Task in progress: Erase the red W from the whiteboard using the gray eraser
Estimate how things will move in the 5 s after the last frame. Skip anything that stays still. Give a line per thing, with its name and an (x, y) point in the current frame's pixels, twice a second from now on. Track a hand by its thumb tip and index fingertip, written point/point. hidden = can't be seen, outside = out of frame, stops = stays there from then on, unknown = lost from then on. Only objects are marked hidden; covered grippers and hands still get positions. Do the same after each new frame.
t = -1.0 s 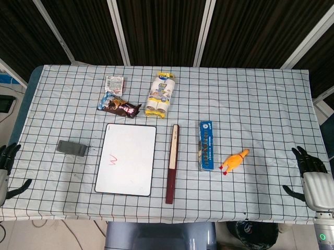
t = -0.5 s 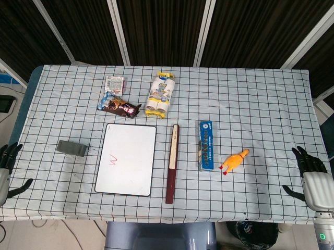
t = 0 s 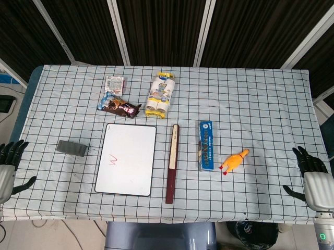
gray eraser: (72, 148) (72, 148) (72, 148) (72, 148) (72, 148) (72, 148) (75, 147) (85, 143) (113, 146) (117, 150) (109, 163)
left robot hand: (35, 177)/(28, 142) (50, 168)/(53, 134) (60, 158)/(68, 127) (65, 158)/(73, 133) (66, 156)/(74, 137) (68, 156)/(75, 140) (72, 153)/(78, 139) (81, 149)/(87, 135) (110, 152)/(118, 138) (113, 155)/(123, 143) (106, 168)/(116, 156)

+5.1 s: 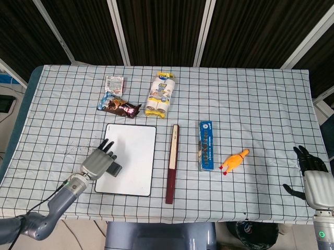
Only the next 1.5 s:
gray eraser: (108, 165) (107, 160) (81, 148) (71, 151)
left robot hand: (104, 170)/(115, 158) (103, 166)/(114, 153) (78, 155)/(86, 140) (68, 158)/(77, 139)

